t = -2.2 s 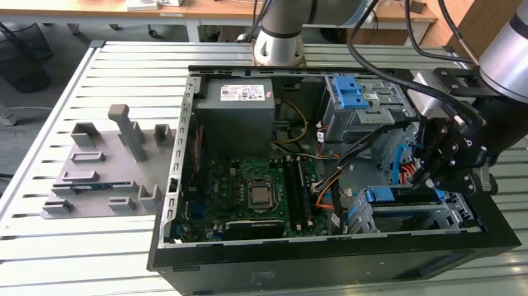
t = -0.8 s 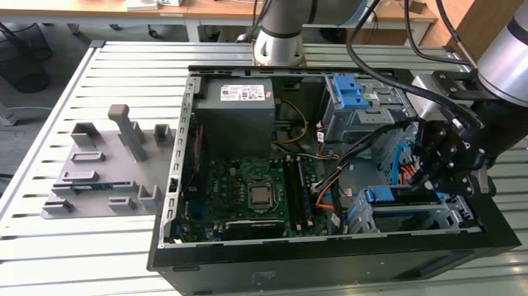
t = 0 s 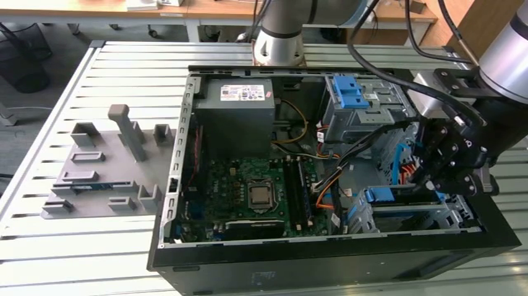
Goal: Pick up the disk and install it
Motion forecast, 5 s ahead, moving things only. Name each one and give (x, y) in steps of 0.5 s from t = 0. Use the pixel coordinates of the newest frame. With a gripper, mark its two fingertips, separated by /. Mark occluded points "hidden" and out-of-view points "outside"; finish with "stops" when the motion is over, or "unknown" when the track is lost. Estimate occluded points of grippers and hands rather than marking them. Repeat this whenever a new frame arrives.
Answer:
gripper: (415, 183)/(419, 192) (417, 180)/(421, 189) (420, 184)/(420, 184) (420, 183)/(420, 184) (420, 183)/(420, 184) (420, 183)/(421, 184) (420, 183)/(420, 184) (421, 181)/(421, 182) (425, 177)/(426, 177) (429, 173)/(429, 173) (423, 171)/(423, 171)

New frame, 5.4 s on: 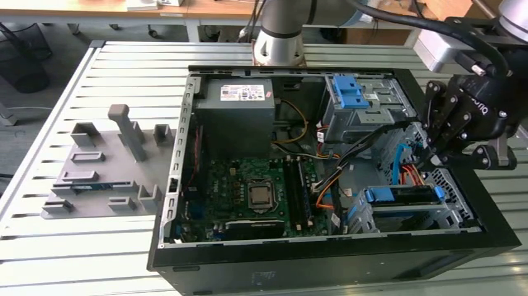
gripper: (422, 168)/(422, 168) (424, 160)/(424, 161) (426, 154)/(426, 155) (424, 152)/(424, 152) (421, 147)/(421, 148) (417, 141)/(419, 146) (412, 140)/(417, 149) (411, 145)/(416, 153) (413, 151)/(418, 160) (412, 158)/(414, 162) (408, 158)/(410, 161)

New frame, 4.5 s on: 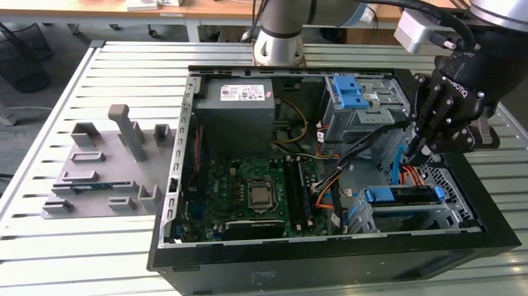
gripper: (412, 158)/(414, 162) (408, 158)/(410, 161) (408, 157)/(410, 160) (409, 157)/(411, 161) (403, 159)/(405, 163) (402, 167)/(404, 171) (403, 168)/(404, 172) (405, 169)/(407, 173) (404, 177)/(406, 181) stops

